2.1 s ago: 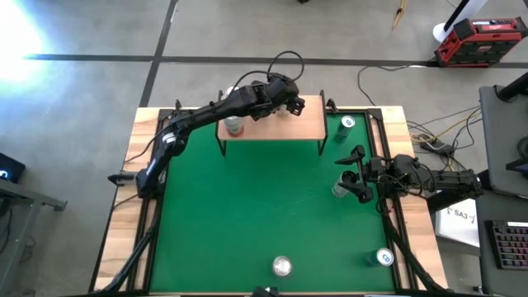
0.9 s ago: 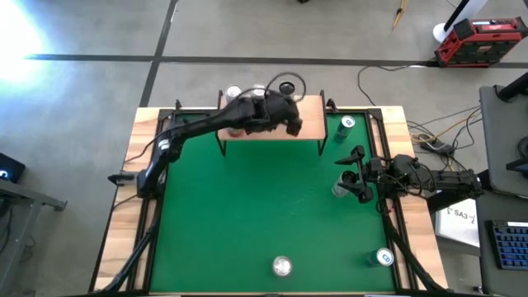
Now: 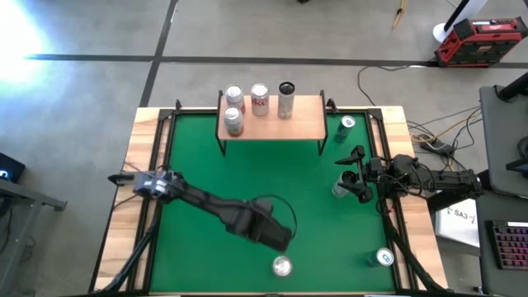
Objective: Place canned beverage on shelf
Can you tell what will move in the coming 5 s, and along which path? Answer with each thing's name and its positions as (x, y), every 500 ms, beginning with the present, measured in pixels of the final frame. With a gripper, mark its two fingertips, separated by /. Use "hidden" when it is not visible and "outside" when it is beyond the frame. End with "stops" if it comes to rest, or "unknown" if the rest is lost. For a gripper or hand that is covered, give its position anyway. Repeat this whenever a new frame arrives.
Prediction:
silver Diet Coke can: (282, 266) hidden hidden hidden (282, 266) hidden hidden (278, 196) (277, 179) hidden hidden
robot's left gripper: (256, 229)/(279, 235) (265, 249)/(285, 264) (274, 256)/(291, 276) (276, 256)/(290, 279) (279, 253)/(290, 277) (280, 254)/(288, 273) (275, 221)/(286, 235) (278, 186)/(290, 196) (274, 166)/(287, 173) (268, 163)/(283, 165) (265, 167)/(282, 167)

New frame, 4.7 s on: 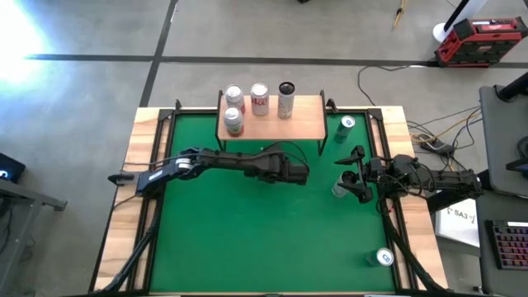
robot's left gripper: (266, 165)/(282, 166) (266, 168)/(282, 167) (262, 171)/(283, 170) (269, 182)/(292, 186) (255, 184)/(277, 197) (222, 167)/(238, 179) (216, 155)/(223, 168) (214, 157)/(222, 172) (216, 157)/(224, 172) (220, 155)/(229, 170) (234, 148)/(244, 163)

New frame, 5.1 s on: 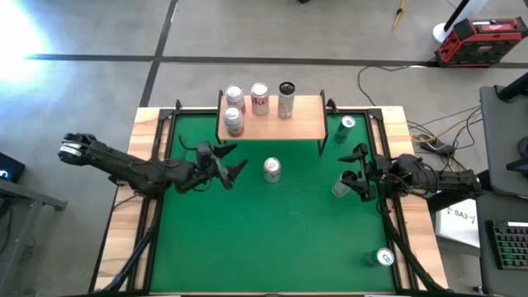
robot's left gripper: (238, 144)/(247, 158) (215, 138)/(209, 145) (193, 132)/(185, 135) (172, 122)/(156, 123) (155, 117)/(134, 117) (156, 117)/(135, 117) stops
robot's right gripper: (340, 181)/(337, 161) (338, 180)/(336, 160) (338, 179)/(336, 159) (337, 174)/(336, 156) (337, 170)/(336, 153) (337, 158)/(341, 144) (344, 134)/(355, 129) (338, 129)/(357, 127) (336, 128)/(356, 130) (334, 126)/(355, 133) (336, 120)/(354, 130)

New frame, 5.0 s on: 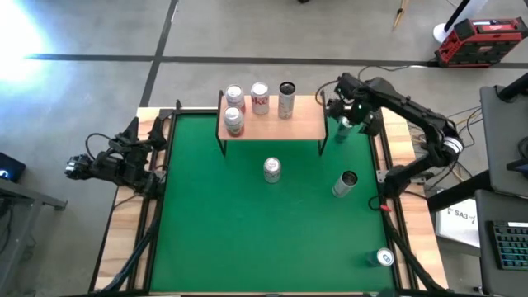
slim teal can: (344, 129) (344, 129) (344, 129) (344, 129) (345, 127) (347, 124) (342, 120) (329, 118) (316, 116) (313, 114) hidden
robot's right gripper: (336, 120)/(354, 130) (331, 119)/(350, 127) (336, 118)/(354, 127) (338, 122)/(349, 126) (344, 120)/(355, 125) (346, 117)/(358, 122) (340, 115)/(352, 118) (327, 114)/(339, 113) (311, 116)/(322, 111) stops

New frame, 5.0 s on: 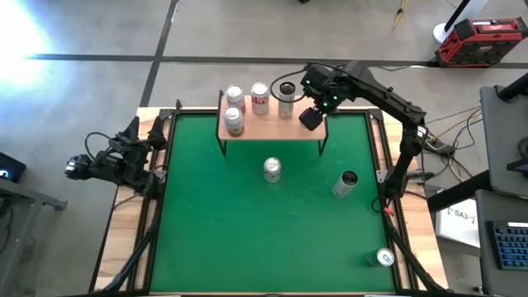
robot's right gripper: (310, 118)/(319, 109) (311, 120)/(319, 111) (312, 119)/(320, 110) (309, 120)/(319, 108) (309, 119)/(322, 111) (304, 125)/(322, 124) (306, 121)/(324, 124) (307, 112)/(324, 116) (305, 109)/(321, 112) (303, 110)/(322, 113) (304, 104)/(324, 108)

